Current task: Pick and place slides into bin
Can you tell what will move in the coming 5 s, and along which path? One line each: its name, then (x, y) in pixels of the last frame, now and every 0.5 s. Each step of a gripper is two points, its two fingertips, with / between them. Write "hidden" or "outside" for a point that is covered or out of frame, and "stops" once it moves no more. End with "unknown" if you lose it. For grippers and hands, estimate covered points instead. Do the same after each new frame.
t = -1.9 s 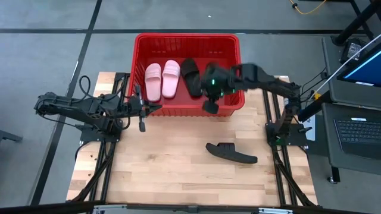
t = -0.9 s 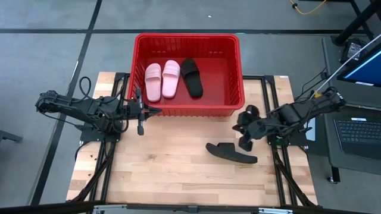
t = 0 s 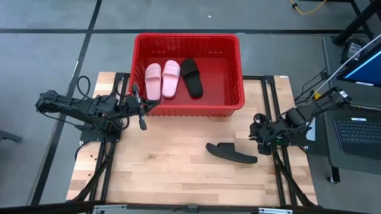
black slide sandal: (230, 153) (230, 153) (230, 153) (230, 153) (230, 153) (229, 156) (224, 154) (215, 140) (199, 122) (195, 94) (204, 74)
robot's left gripper: (161, 102)/(161, 102) (160, 101)/(160, 101) (160, 101)/(160, 101) (160, 101)/(160, 101) (160, 101)/(160, 101) (160, 101)/(160, 101) (160, 101)/(160, 101) (161, 104)/(161, 104) (162, 110)/(162, 110) (154, 106)/(154, 106) (152, 107)/(152, 107)
robot's right gripper: (250, 140)/(250, 137) (246, 142)/(245, 135) (239, 145)/(238, 139) (234, 148)/(233, 141) (230, 149)/(229, 143) (228, 151)/(227, 150) (224, 149)/(224, 148) (217, 131)/(217, 131) (203, 115)/(204, 114) (206, 86)/(206, 85) (216, 58)/(217, 57)

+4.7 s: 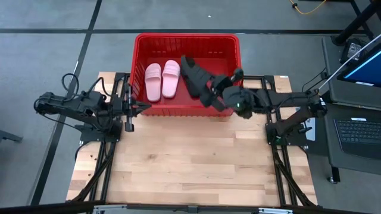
black slide sandal: (198, 78) (208, 72) (217, 66) (215, 74) (214, 75) (214, 76) (214, 77) (214, 78) (212, 79) stops
robot's right gripper: (209, 75)/(209, 74) (218, 52)/(218, 52) (219, 55)/(220, 54) (216, 64)/(217, 63) (216, 65)/(217, 65) (217, 68)/(217, 67) (217, 68)/(218, 67) (216, 70)/(217, 69) (215, 72)/(217, 68) stops

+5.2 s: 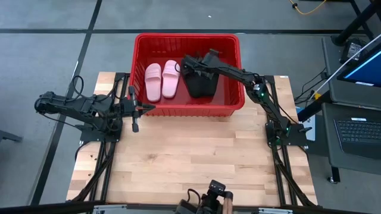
robot's left gripper: (156, 107)/(156, 107) (156, 107)/(156, 107) (154, 107)/(154, 107) (149, 106)/(149, 106) (147, 112)/(147, 112) (135, 111)/(135, 111) (140, 113)/(140, 113) (145, 114)/(145, 114) (147, 116)/(147, 116) (147, 113)/(147, 113) (147, 110)/(147, 110)
robot's right gripper: (211, 68)/(213, 63) (214, 70)/(215, 65) (215, 67)/(215, 67) (201, 86)/(201, 86) (197, 112)/(197, 112) (195, 123)/(195, 123) (205, 120)/(205, 120) (215, 115)/(215, 115) (225, 115)/(225, 115) (237, 115)/(237, 115) (240, 125)/(240, 125)

